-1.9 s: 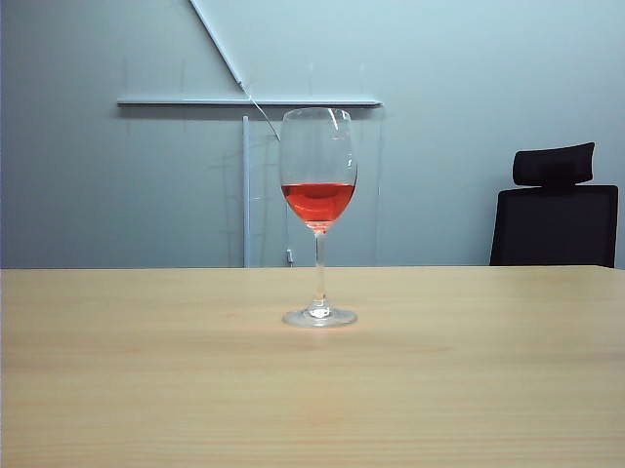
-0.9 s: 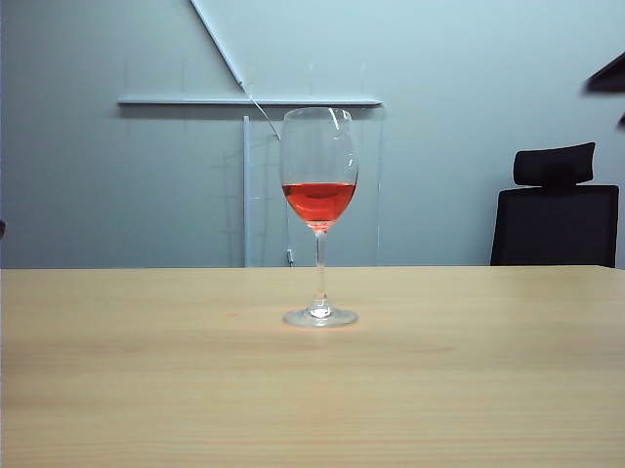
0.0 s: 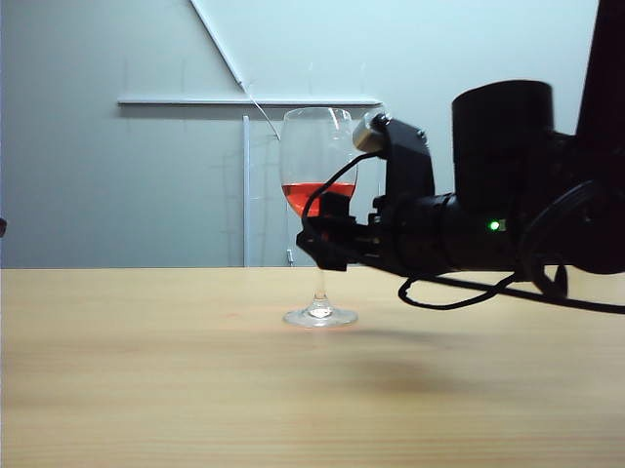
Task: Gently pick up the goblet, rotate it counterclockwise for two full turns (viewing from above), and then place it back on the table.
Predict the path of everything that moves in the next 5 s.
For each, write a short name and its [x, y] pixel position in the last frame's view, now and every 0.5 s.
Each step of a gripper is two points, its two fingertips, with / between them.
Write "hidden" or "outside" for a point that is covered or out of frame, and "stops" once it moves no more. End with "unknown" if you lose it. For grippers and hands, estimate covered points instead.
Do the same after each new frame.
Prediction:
goblet with red liquid: [319, 216] [319, 216] [314, 216] [311, 216] [310, 216] [316, 212] [313, 205] [290, 174] [275, 138] [286, 145] [305, 169]
robot's left gripper: [6, 230]/[6, 230] [6, 230]/[6, 230] [6, 231]/[6, 231] [6, 231]/[6, 231] [6, 231]/[6, 231] [6, 231]/[6, 231] [6, 231]/[6, 231] [5, 204]/[5, 204] [4, 196]/[4, 196] stops
robot's right gripper: [300, 243]/[346, 250] [293, 255]/[339, 260] [288, 246]/[333, 251] [290, 252]/[322, 255] [287, 252]/[318, 256] [302, 247]/[306, 248] [316, 245]/[321, 245] [307, 207]/[312, 205] [259, 183]/[264, 184] [254, 166]/[259, 168] [297, 210]/[302, 212]

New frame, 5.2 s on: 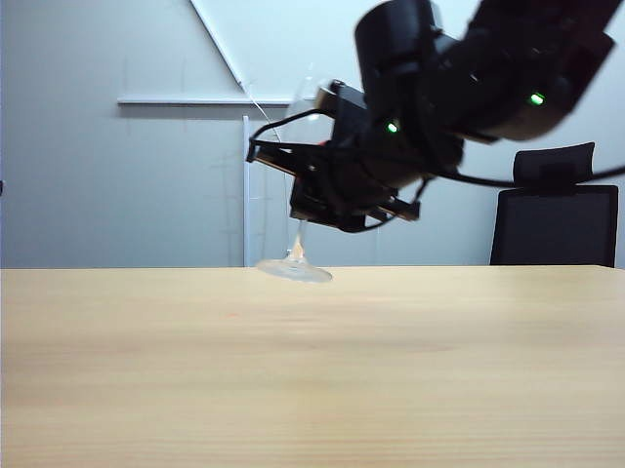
goblet with red liquid: [311, 176] [287, 167] [260, 163] [303, 140] [345, 146] [334, 159] [316, 146] [303, 180] [295, 207] [291, 214] [288, 217]
robot's left gripper: [3, 189]/[3, 189] [3, 186]/[3, 186] [2, 179]/[2, 179] [1, 175]/[1, 175] [1, 174]/[1, 174] outside outside stops
robot's right gripper: [294, 214]/[298, 215] [283, 208]/[288, 207] [268, 204]/[273, 203] [309, 182]/[314, 183] [347, 204]/[352, 206] [329, 212]/[333, 214] [308, 182]/[313, 182] [299, 220]/[304, 220] [289, 249]/[294, 249] [282, 251]/[289, 251] [280, 264]/[297, 264]

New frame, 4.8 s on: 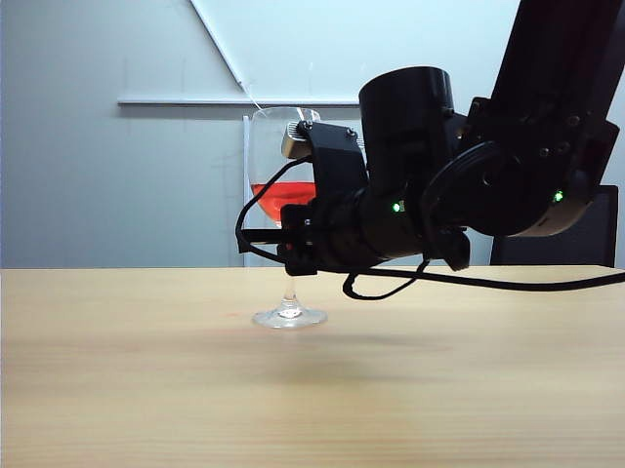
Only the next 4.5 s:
robot's right gripper: [280, 254]/[291, 253] [289, 269]/[319, 268] [337, 172]/[340, 172] [397, 65]/[399, 65] [396, 66]/[398, 67] outside outside outside outside outside

